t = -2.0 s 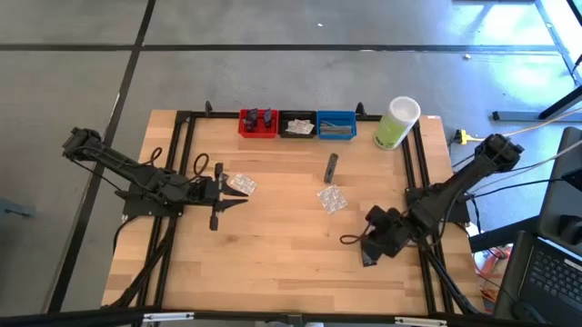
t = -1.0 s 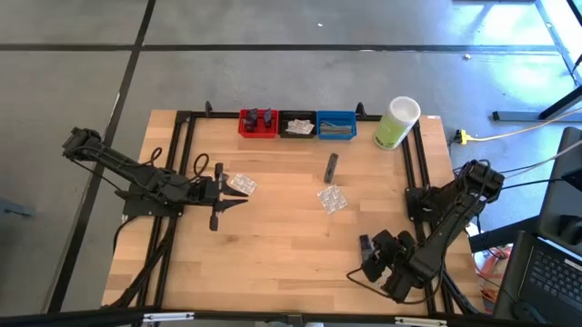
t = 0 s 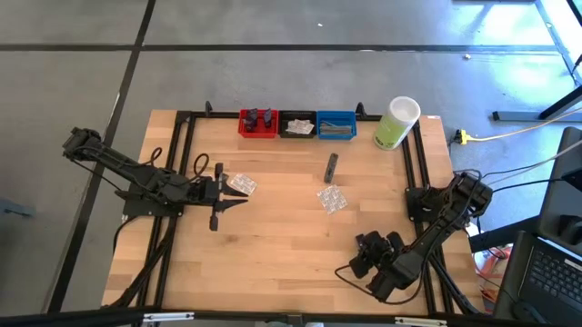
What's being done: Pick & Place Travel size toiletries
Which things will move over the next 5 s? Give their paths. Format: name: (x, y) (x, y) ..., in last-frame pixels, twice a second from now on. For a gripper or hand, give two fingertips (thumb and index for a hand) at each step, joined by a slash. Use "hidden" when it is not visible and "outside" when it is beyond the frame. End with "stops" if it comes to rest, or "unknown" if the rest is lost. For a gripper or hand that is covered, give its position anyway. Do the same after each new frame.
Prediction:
dark blue travel-size tube: (366, 250) (366, 251) (349, 258) (332, 265) (317, 273) (307, 280) (301, 279) stops
robot's left gripper: (249, 197)/(249, 200) (249, 197)/(249, 200) (249, 197)/(249, 200) (249, 198)/(249, 201) (258, 224)/(257, 227) (273, 236)/(270, 243) (285, 242)/(279, 254) (292, 256)/(285, 268) (303, 263)/(296, 274) stops
robot's right gripper: (360, 250)/(368, 244) (360, 251)/(366, 247) (345, 258)/(349, 253) (327, 268)/(330, 261) (317, 279)/(317, 273) (310, 286)/(309, 280) (299, 282)/(297, 275) (298, 283)/(294, 276) (300, 280)/(296, 274) stops

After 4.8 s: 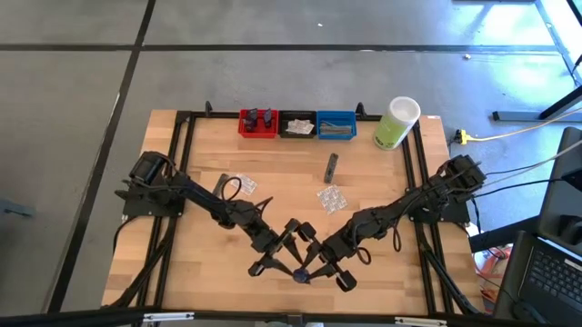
dark blue travel-size tube: (301, 277) (301, 280) (302, 283) (299, 279) (295, 273) (293, 269) (295, 271) (295, 271) (293, 272) (297, 258) (298, 235)
robot's left gripper: (303, 266)/(294, 277) (298, 273)/(288, 282) (301, 263)/(292, 272) (299, 265)/(292, 276) (298, 268)/(288, 281) (299, 266)/(288, 281) (299, 266)/(290, 279) (298, 267)/(291, 276) (297, 269)/(290, 278) (301, 256)/(296, 265) (301, 225)/(301, 235)
robot's right gripper: (301, 282)/(297, 276) (305, 287)/(301, 282) (303, 290)/(299, 285) (295, 278)/(292, 273) (295, 277)/(292, 272) (292, 272)/(289, 267) (293, 274)/(290, 269) (293, 274)/(290, 269) (299, 281)/(292, 270) (317, 258)/(316, 242) (311, 245)/(312, 232)

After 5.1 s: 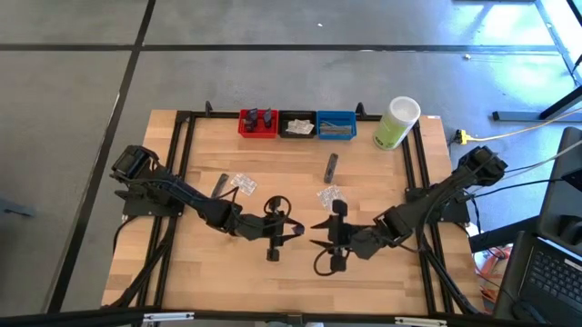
dark blue travel-size tube: (298, 231) (300, 220) (303, 222) (304, 223) (304, 224) (303, 226) (308, 228) (309, 227) (305, 225) (305, 221) (305, 214)
robot's left gripper: (301, 225)/(301, 234) (302, 214)/(303, 223) (305, 218)/(306, 227) (306, 218)/(307, 227) (306, 218)/(306, 227) (304, 223)/(304, 233) (290, 229)/(289, 239) (290, 228)/(290, 239) (289, 219)/(288, 230) (293, 218)/(291, 229) (294, 207)/(293, 218)
robot's right gripper: (310, 240)/(311, 228) (302, 228)/(304, 214) (301, 228)/(303, 213) (301, 226)/(302, 215) (301, 224)/(302, 214) (300, 227)/(300, 216) (305, 232)/(305, 221) (309, 233)/(309, 221) (308, 232)/(307, 219) (310, 229)/(309, 216) (308, 221)/(308, 208)

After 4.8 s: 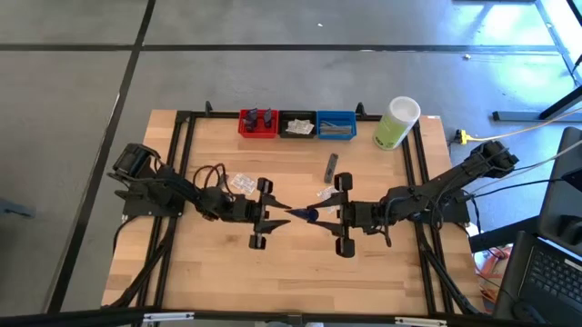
dark blue travel-size tube: (304, 214) (308, 213) (309, 213) (309, 213) (308, 213) (311, 216) (307, 210) (296, 193) (286, 169) (277, 146) hidden
robot's left gripper: (291, 210)/(290, 221) (295, 208)/(293, 219) (299, 208)/(297, 219) (308, 205)/(306, 217) (308, 210)/(306, 218) (307, 215)/(307, 215) (302, 212)/(302, 212) (283, 194)/(283, 194) (266, 168)/(266, 168) (266, 147)/(266, 147) (260, 138)/(260, 138)
robot's right gripper: (308, 221)/(308, 209) (308, 220)/(308, 206) (309, 219)/(309, 206) (309, 218)/(308, 205) (309, 219)/(308, 205) (310, 223)/(309, 209) (328, 235)/(325, 219) (341, 220)/(342, 213) (352, 208)/(352, 208) (352, 201)/(352, 201) (351, 199)/(351, 199)

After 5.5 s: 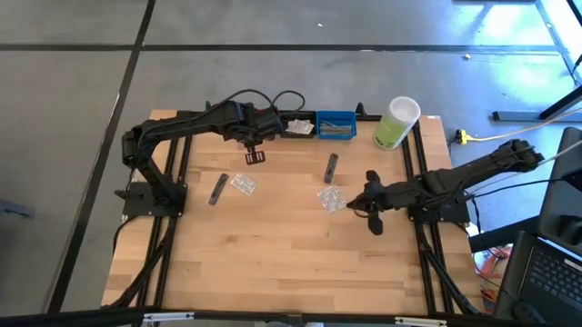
human hand: outside outside outside outside (235, 323)/(226, 316) (236, 318)/(227, 308) (235, 314)/(227, 304) (235, 311)/(227, 300) (234, 308)/(225, 297) (232, 305)/(223, 293) outside
robot's left gripper: (256, 136)/(256, 136) (252, 131)/(252, 131) (254, 120)/(254, 121) (261, 118)/(261, 118) (259, 119)/(259, 119) (259, 124)/(259, 124) (256, 122)/(256, 122) (255, 124)/(255, 124) (256, 122)/(256, 124) (253, 119)/(254, 123) (263, 109)/(265, 113)
robot's right gripper: (347, 206)/(347, 206) (356, 204)/(356, 203) (366, 194)/(366, 193) (371, 190)/(371, 190) stops

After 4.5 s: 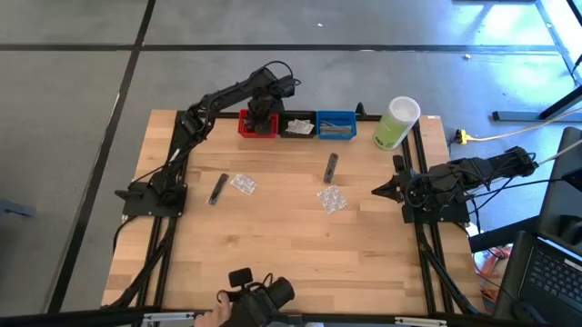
robot's left gripper: (253, 119)/(254, 123) (263, 109)/(265, 113) (287, 113)/(288, 114) (304, 136)/(304, 136) (304, 151)/(304, 151) (277, 173)/(277, 173) (257, 188)/(257, 189) (256, 181)/(256, 188) stops
robot's right gripper: (372, 193)/(372, 192) (372, 193)/(372, 193) (372, 193)/(372, 193) (372, 193)/(372, 193) (372, 194)/(372, 190) (369, 195)/(369, 192) (360, 197)/(360, 195) (350, 196)/(351, 193) (343, 193)/(348, 186) (334, 197)/(341, 190) (336, 198)/(342, 192)

